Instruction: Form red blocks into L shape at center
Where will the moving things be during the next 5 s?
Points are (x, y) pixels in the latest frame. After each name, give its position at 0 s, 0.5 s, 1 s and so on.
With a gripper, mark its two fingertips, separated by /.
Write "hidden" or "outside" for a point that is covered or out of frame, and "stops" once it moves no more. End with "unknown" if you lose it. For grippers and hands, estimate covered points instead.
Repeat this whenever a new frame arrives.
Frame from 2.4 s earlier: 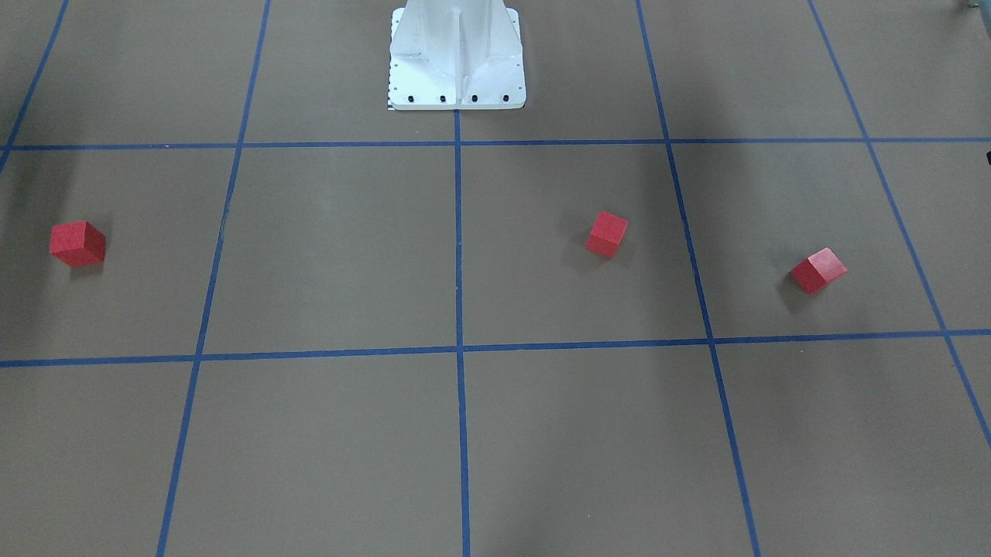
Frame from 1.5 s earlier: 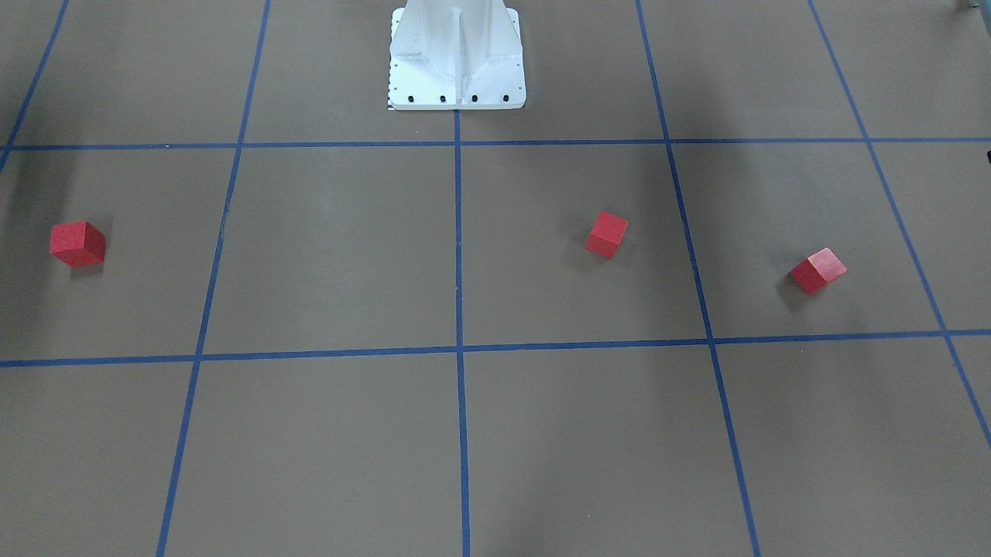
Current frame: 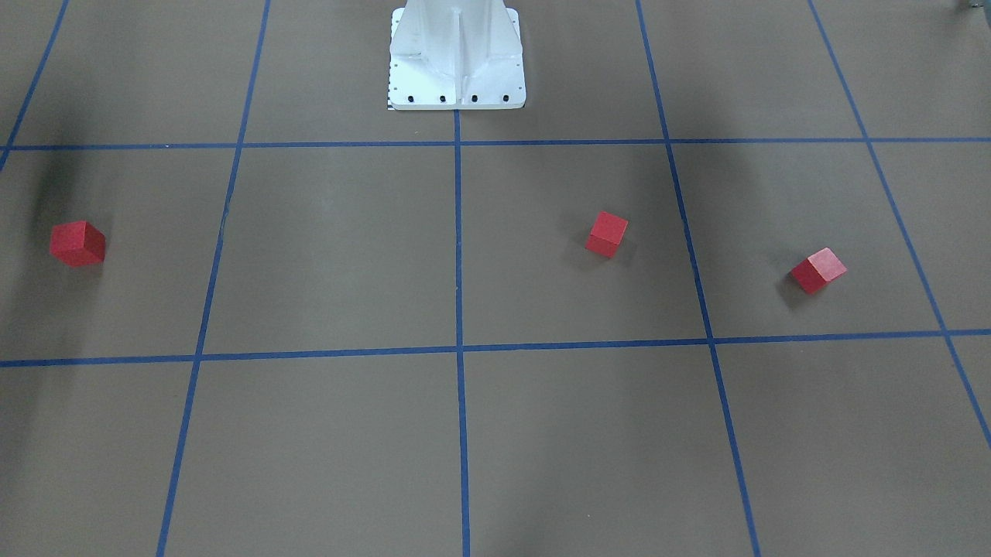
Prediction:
red block: (77, 243) (77, 243) (81, 245) (88, 250) (96, 254) (151, 256) (260, 253) (358, 247) (430, 237) (453, 231) (456, 226)
robot's right gripper: outside (62, 237)/(2, 251) (87, 230)/(29, 240) (97, 230)/(40, 239) (96, 237)/(63, 243) (138, 261)/(103, 269) (248, 257)/(211, 262) (394, 244)/(361, 245) (460, 235)/(429, 233) (473, 221)/(443, 220) (474, 219)/(445, 218)

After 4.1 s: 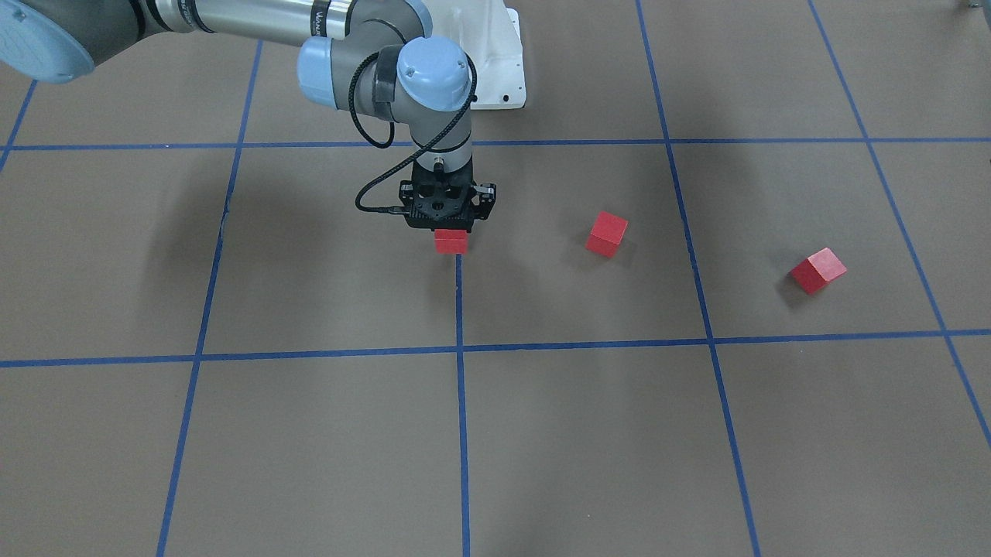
robot's left gripper: outside outside outside outside outside outside (925, 258)/(858, 227) (733, 252)/(680, 223) (668, 243)/(617, 221) (634, 236)/(584, 218) (629, 242)/(582, 225)
robot's right gripper: (466, 230)/(435, 229) (474, 220)/(444, 219) (474, 218)/(444, 218) (481, 216)/(438, 215) (469, 222)/(413, 219) (328, 264)/(259, 265) (72, 302)/outside outside outside stops

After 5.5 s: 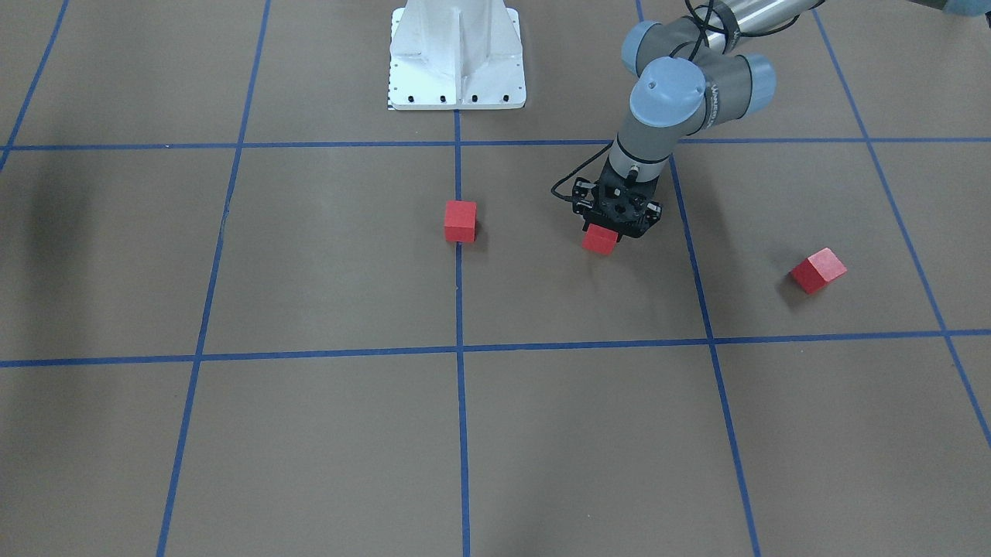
red block: (601, 237) (552, 238) (504, 239) (472, 243) (450, 249) (449, 252) (453, 252) stops
robot's left gripper: (617, 240)/(584, 229) (598, 230)/(569, 220) (540, 231)/(508, 222) (469, 253)/(435, 249) (458, 254)/(426, 250) (463, 255)/(432, 252) (469, 257)/(438, 255) stops

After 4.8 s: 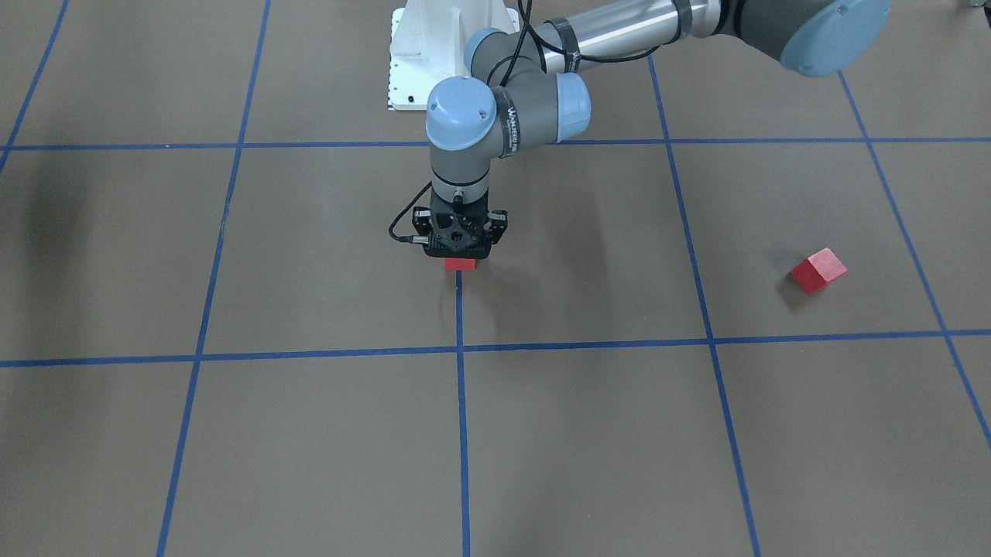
robot's left gripper: (474, 253)/(443, 251) (472, 251)/(442, 249) (472, 250)/(441, 248) (477, 249)/(437, 247) (481, 238)/(428, 233) (573, 222)/(518, 207) (762, 243)/(707, 216) (855, 257)/(805, 220) (866, 287)/(821, 249) (860, 289)/(816, 253) (851, 288)/(808, 251)

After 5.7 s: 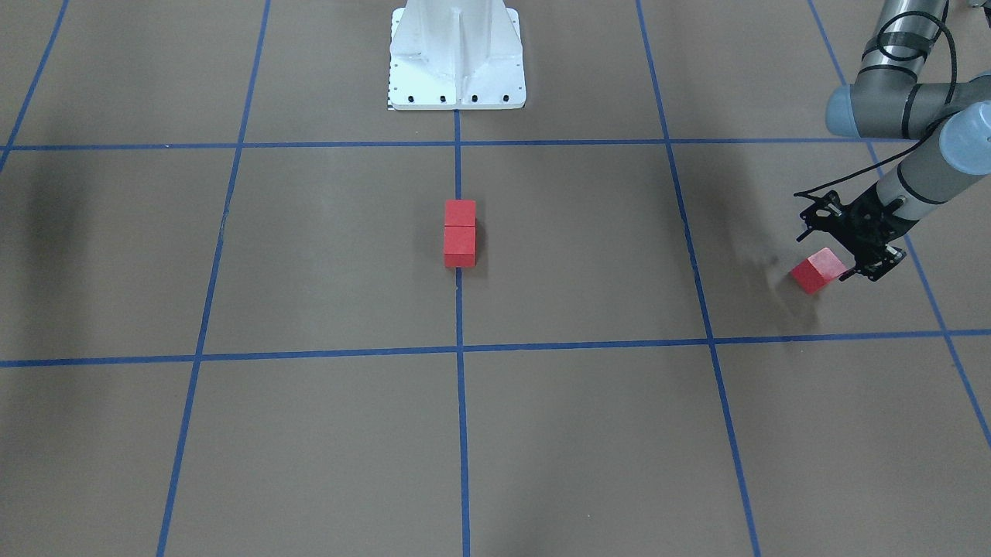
red block: (818, 271) (816, 268) (791, 278) (764, 290) (737, 302) (711, 301) (664, 288) (611, 270) (565, 251) (523, 240) (499, 238)
robot's left gripper: (840, 279)/(801, 242) (833, 275)/(800, 244) (826, 274)/(798, 247) (802, 287)/(778, 264) (754, 313)/(730, 284) (738, 319)/(711, 289) (675, 301)/(653, 269) (625, 286)/(609, 254) (578, 265)/(572, 233) (529, 260)/(533, 231) (507, 259)/(514, 230)

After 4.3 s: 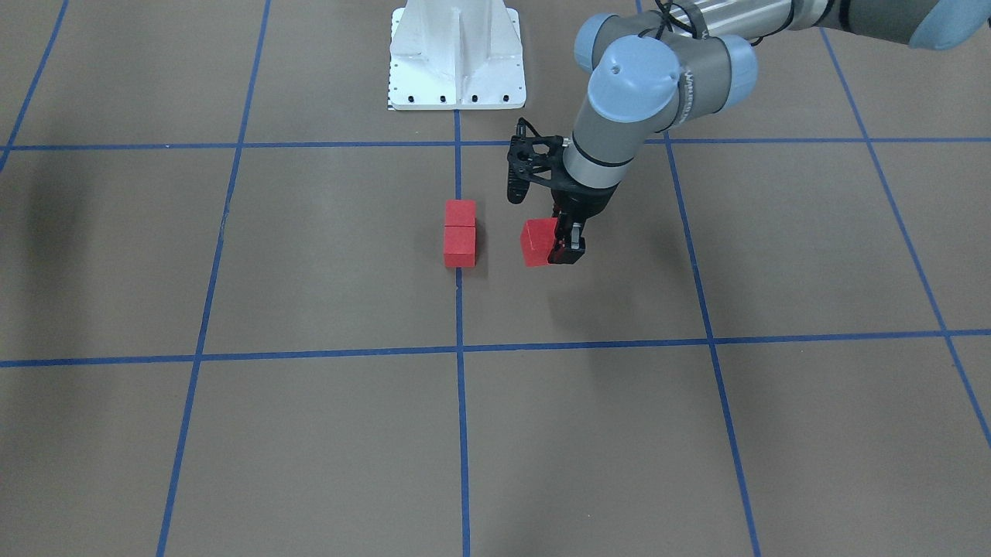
red block: (540, 241) (503, 238) (497, 238) (496, 237) (494, 235) (492, 240) stops
robot's left gripper: (553, 261)/(553, 231) (509, 258)/(516, 230) (505, 258)/(512, 229) (501, 253)/(508, 225) (501, 253)/(507, 225) (500, 259)/(506, 231) (498, 261)/(504, 233) (498, 261)/(504, 234) (498, 267)/(505, 226) (497, 269)/(506, 223) (525, 296)/(525, 247)

